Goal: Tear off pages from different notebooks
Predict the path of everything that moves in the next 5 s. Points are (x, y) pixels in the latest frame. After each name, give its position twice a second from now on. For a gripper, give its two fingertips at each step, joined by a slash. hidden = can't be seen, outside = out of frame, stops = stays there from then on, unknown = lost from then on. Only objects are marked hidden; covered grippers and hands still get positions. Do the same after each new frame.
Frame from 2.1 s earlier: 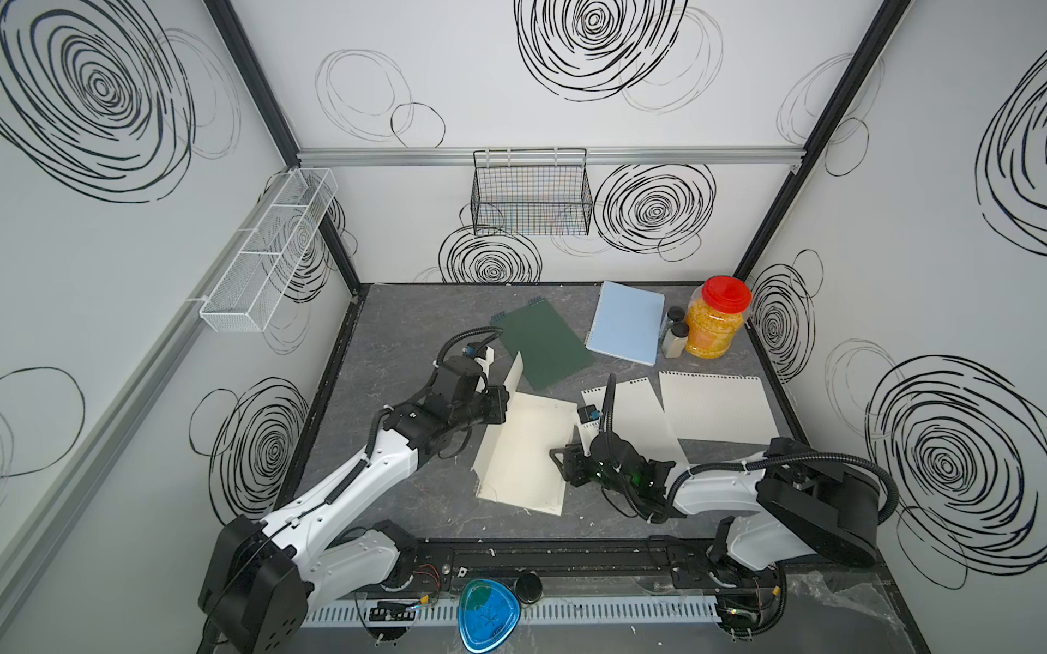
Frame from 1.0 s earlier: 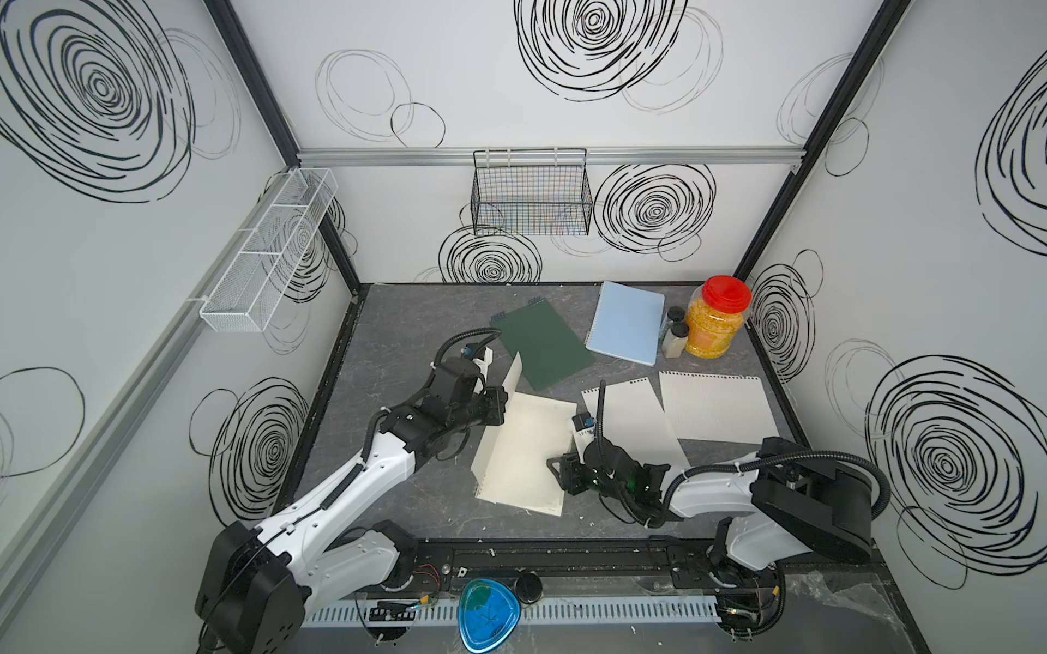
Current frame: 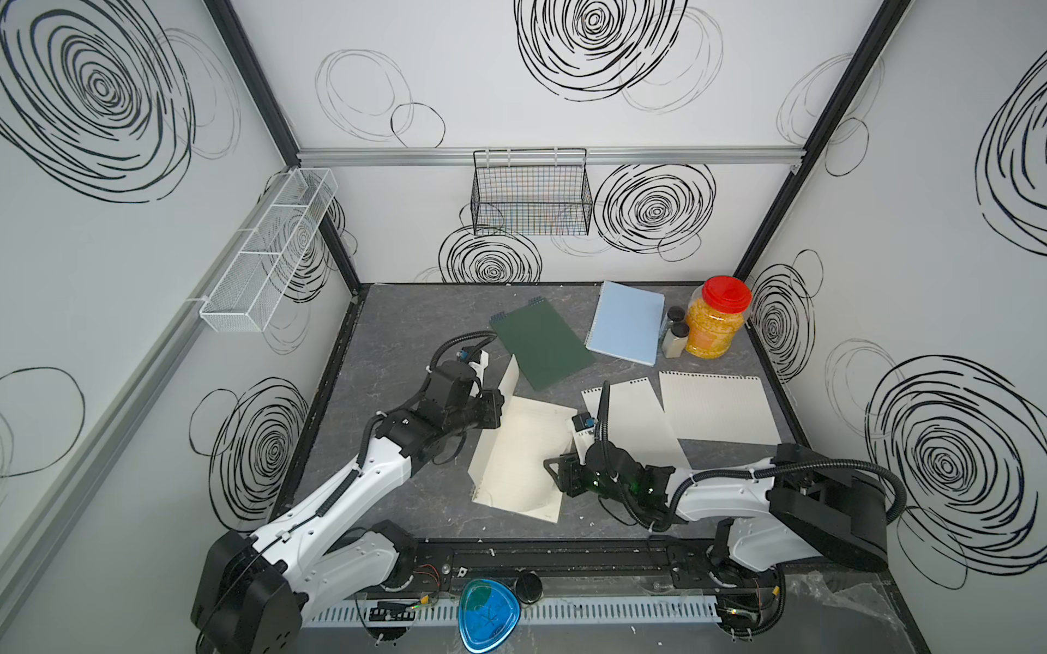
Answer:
robot's right gripper: (544, 464)/(560, 458) (545, 467)/(561, 462) (543, 464)/(561, 460) (540, 468)/(559, 463) (542, 464)/(564, 459) (547, 468)/(569, 463) (546, 481)/(565, 476) stops

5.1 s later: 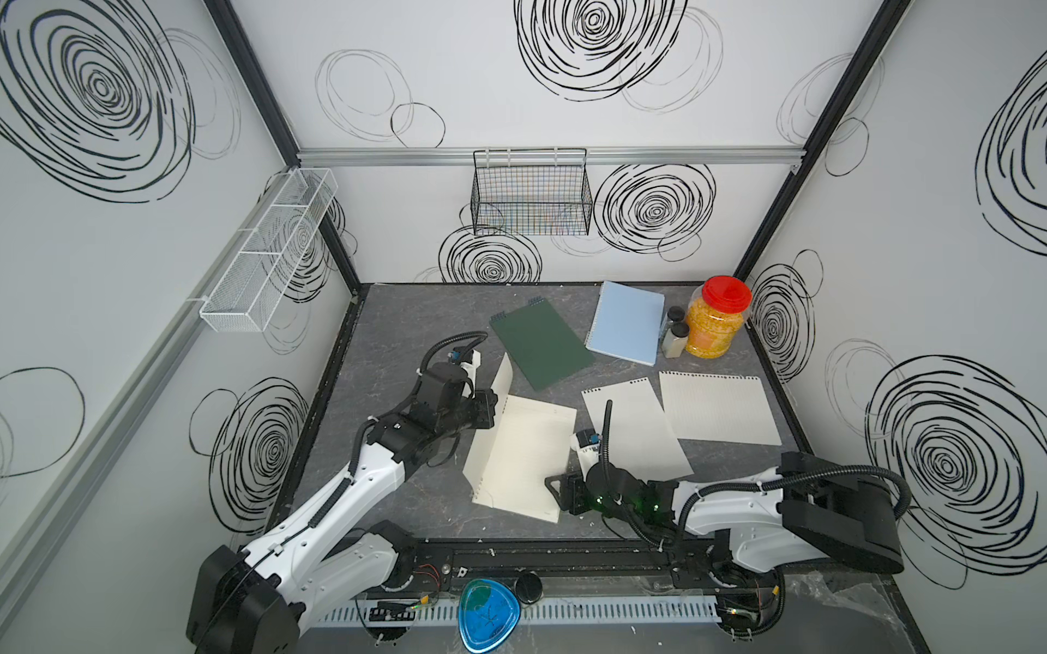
robot's right gripper: (545, 482)/(564, 477) (545, 481)/(564, 475) (545, 480)/(563, 474) (543, 478)/(561, 471) (537, 474)/(555, 466) (534, 475)/(552, 466) (557, 442)/(578, 437) (594, 412)/(615, 412) (587, 420)/(607, 418) (574, 417)/(590, 415) (567, 418)/(583, 416)

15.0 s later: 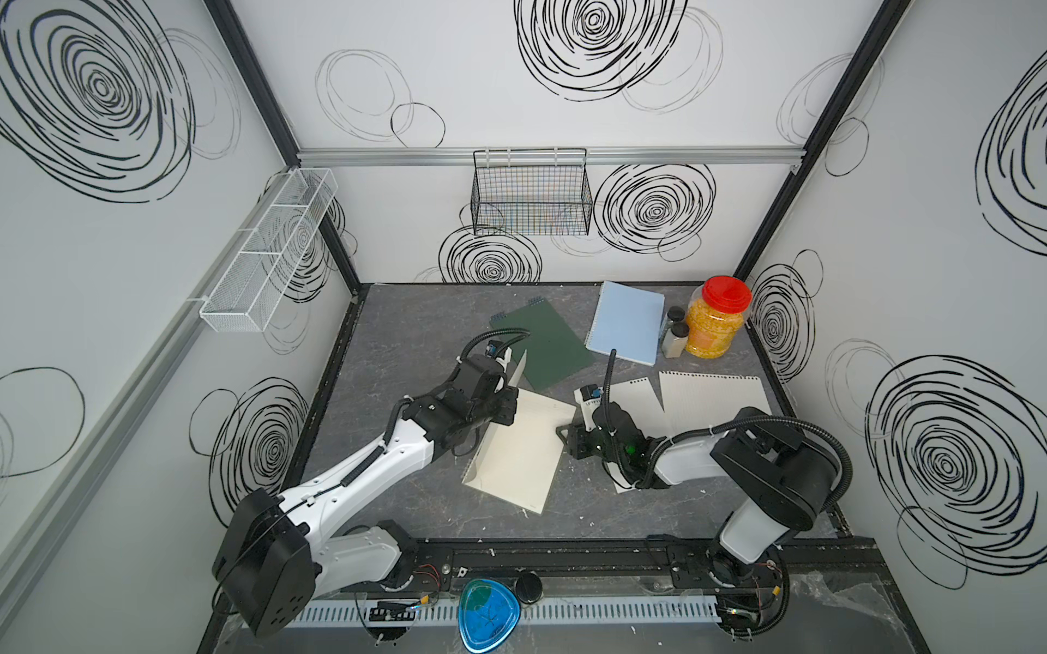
robot's right gripper: (556, 430)/(570, 427) (556, 430)/(569, 426) (553, 426)/(567, 423) (551, 426)/(565, 423) (549, 427)/(562, 425) (551, 425)/(564, 425) (555, 414)/(569, 415) (554, 409)/(565, 410) (555, 414)/(559, 414) (548, 413)/(556, 414) (544, 420)/(552, 421)

